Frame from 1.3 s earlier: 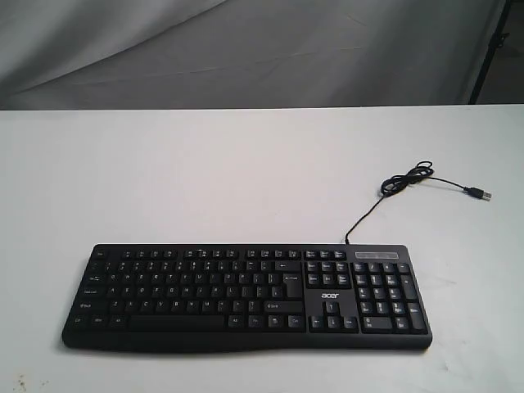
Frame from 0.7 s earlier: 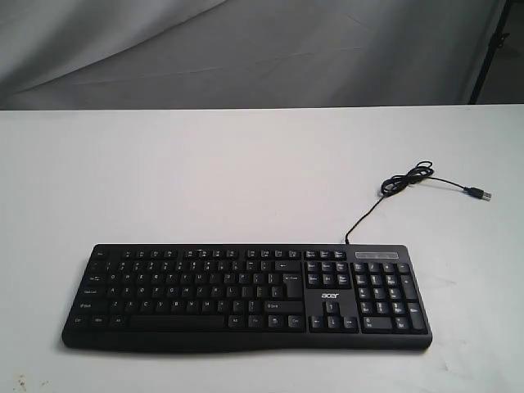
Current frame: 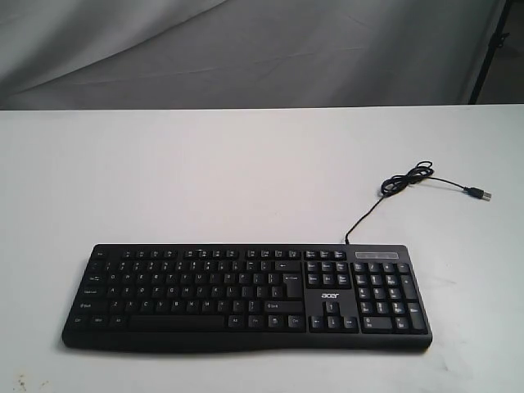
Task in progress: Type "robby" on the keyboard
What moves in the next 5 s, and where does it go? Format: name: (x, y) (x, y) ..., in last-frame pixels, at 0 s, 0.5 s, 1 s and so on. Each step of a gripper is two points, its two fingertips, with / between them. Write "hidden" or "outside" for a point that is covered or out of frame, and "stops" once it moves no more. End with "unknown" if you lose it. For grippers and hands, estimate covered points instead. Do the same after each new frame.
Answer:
robot's right gripper: outside (508, 111)/(508, 111) (210, 171)/(210, 171) (132, 219)/(132, 219) (141, 250)/(141, 250) (148, 267)/(148, 267) (151, 267)/(151, 267) (150, 267)/(150, 267) (148, 274)/(148, 274) (143, 254)/(143, 254) (207, 255)/(207, 255)

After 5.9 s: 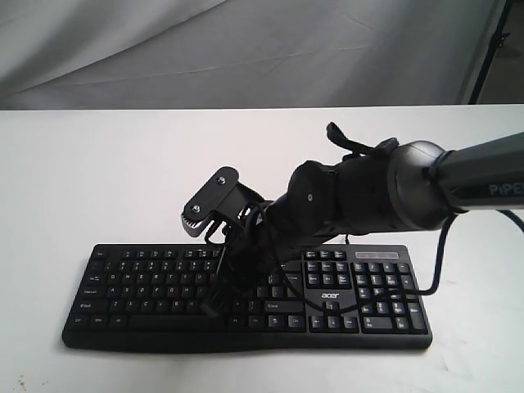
robot's right gripper: (221, 267)/(221, 267) (223, 272)/(223, 272) (217, 251)/(217, 251) (177, 259)/(177, 259) (164, 301)/(164, 301) (169, 305)/(169, 305) (165, 293)/(165, 293) (170, 301)/(170, 301) (164, 252)/(164, 252) (171, 253)/(171, 253) (179, 263)/(179, 263)

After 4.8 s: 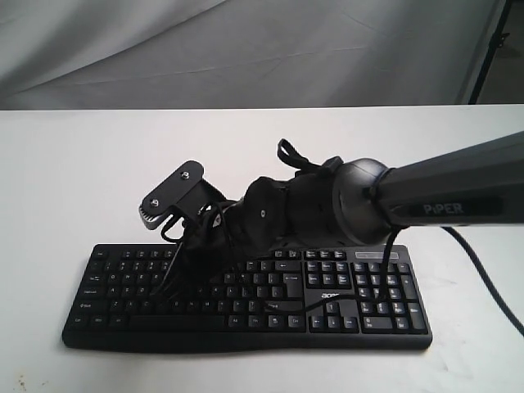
robot's right gripper: (181, 254)/(181, 254) (178, 267)/(178, 267) (179, 271)/(179, 271) (179, 272)/(179, 272) (170, 244)/(170, 244) (242, 220)/(242, 220) (296, 197)/(296, 197) (323, 166)/(323, 166) outside outside outside

